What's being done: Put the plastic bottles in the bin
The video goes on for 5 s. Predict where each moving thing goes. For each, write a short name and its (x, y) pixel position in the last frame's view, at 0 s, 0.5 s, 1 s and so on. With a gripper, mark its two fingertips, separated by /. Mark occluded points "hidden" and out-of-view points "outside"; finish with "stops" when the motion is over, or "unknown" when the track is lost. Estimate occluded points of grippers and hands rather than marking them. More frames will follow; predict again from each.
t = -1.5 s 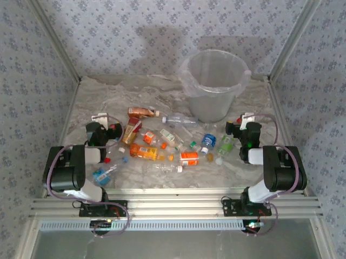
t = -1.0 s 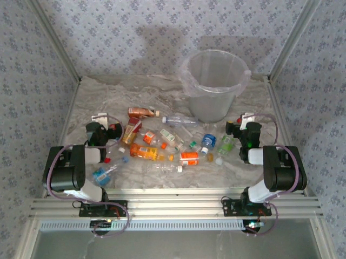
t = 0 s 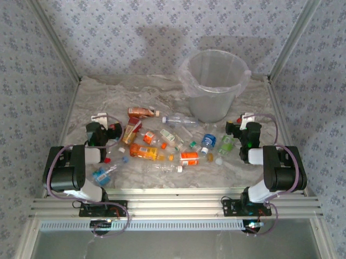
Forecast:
green-label plastic bottle: (225, 147) (225, 147) (225, 147) (225, 147) (225, 147) (225, 147) (225, 147) (225, 146) (227, 142) (230, 125) (227, 95)
robot's left gripper: (99, 123)/(117, 122) (96, 113)/(115, 111) (136, 89)/(154, 93) (164, 106)/(178, 115) (173, 121)/(186, 135) (172, 121)/(186, 134) (172, 121)/(186, 134) (172, 122)/(185, 135) (171, 120)/(186, 132) (165, 112)/(182, 122) (166, 114)/(181, 128)
robot's right gripper: (231, 122)/(249, 123) (235, 116)/(254, 118) (238, 119)/(257, 127) (230, 141)/(249, 150) (225, 145)/(243, 153) (220, 144)/(236, 151) (221, 142)/(234, 148) (221, 141)/(233, 146) (224, 138)/(233, 142) (235, 117)/(246, 120) (233, 80)/(245, 83)

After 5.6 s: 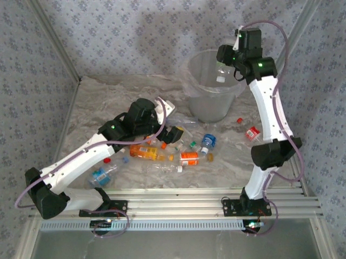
green-label plastic bottle: (224, 59) (220, 68) (215, 77) (212, 88) (212, 90) hidden hidden hidden hidden hidden hidden
robot's left gripper: (166, 115)/(181, 129) (165, 115)/(181, 129) (165, 114)/(181, 129) (165, 114)/(181, 129) (165, 115)/(181, 129) (165, 115)/(181, 129) (165, 114)/(181, 129) (167, 115)/(182, 131) (170, 122)/(182, 139) (172, 123)/(183, 141) (172, 123)/(183, 142)
robot's right gripper: (222, 52)/(233, 55) (213, 62)/(223, 63) (209, 77)/(218, 77) (208, 87)/(217, 87) (205, 89)/(221, 90) (205, 83)/(223, 84) (211, 70)/(231, 71) (196, 90)/(219, 84) (213, 127)/(234, 129) (209, 132)/(225, 139) (208, 131)/(222, 139)

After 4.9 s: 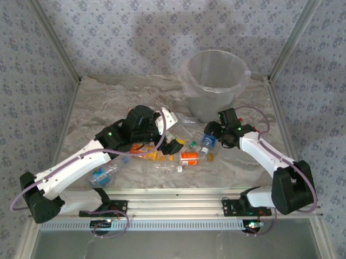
blue-label plastic bottle: (209, 140) (209, 140) (209, 140) (211, 139) (221, 138) (232, 125) (231, 96) (222, 69) (220, 64) (216, 76) (215, 86)
robot's right gripper: (208, 131)/(223, 139) (206, 132)/(219, 139) (205, 134)/(217, 141) (206, 134)/(216, 140) (217, 130)/(227, 135) (228, 123)/(240, 127) (225, 89)/(238, 91) (216, 62)/(228, 64) (217, 59)/(228, 62) (213, 72)/(223, 73) (212, 85)/(222, 86)

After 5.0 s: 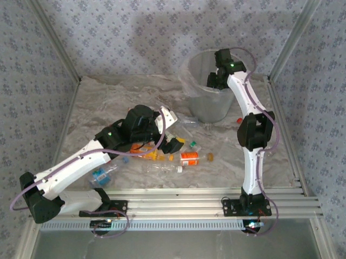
robot's left gripper: (171, 122)/(183, 140) (172, 122)/(184, 141) (172, 122)/(184, 141) (172, 122)/(184, 141) (171, 121)/(183, 139) (169, 120)/(182, 137) (166, 118)/(179, 135) (164, 116)/(177, 133) (168, 119)/(180, 137) stops
robot's right gripper: (212, 85)/(222, 86) (210, 92)/(220, 94) (209, 94)/(221, 97) (208, 93)/(221, 96) (210, 78)/(224, 81) (208, 72)/(225, 73) (208, 112)/(226, 110) (207, 143)/(224, 146) (205, 148)/(219, 158) (201, 149)/(213, 162) (197, 150)/(207, 163)

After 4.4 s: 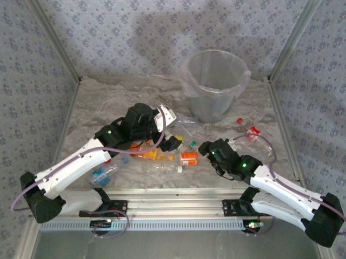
orange-label plastic bottle: (194, 158) (193, 158) (192, 158) (191, 158) (194, 159) (200, 161) (206, 163) (209, 166) (207, 172) (205, 172) (203, 169)
robot's right gripper: (203, 149)/(215, 161) (198, 149)/(208, 163) (192, 151)/(202, 164) (188, 151)/(197, 164) (196, 151)/(202, 162) (215, 150)/(221, 160) (219, 150)/(229, 161) (216, 154)/(230, 165) (199, 171)/(216, 173) (192, 177)/(210, 179) (194, 164)/(211, 171)

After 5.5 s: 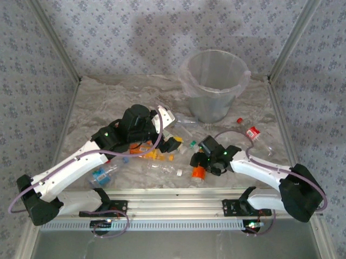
orange-label plastic bottle: (200, 166) (200, 166) (201, 166) (205, 158) (210, 135) (219, 98) (220, 68) (223, 69) (222, 77) (221, 85) (220, 89)
robot's left gripper: (168, 120)/(181, 139) (168, 120)/(181, 139) (168, 120)/(181, 139) (168, 120)/(181, 139) (168, 119)/(180, 138) (165, 114)/(176, 131) stops
robot's right gripper: (194, 164)/(209, 169) (193, 163)/(206, 168) (195, 164)/(207, 168) (201, 161)/(211, 163) (202, 136)/(214, 136) (213, 96)/(225, 96) (214, 63)/(226, 62) (216, 68)/(227, 67) (215, 82)/(225, 81) (218, 90)/(228, 88) (218, 88)/(232, 85)

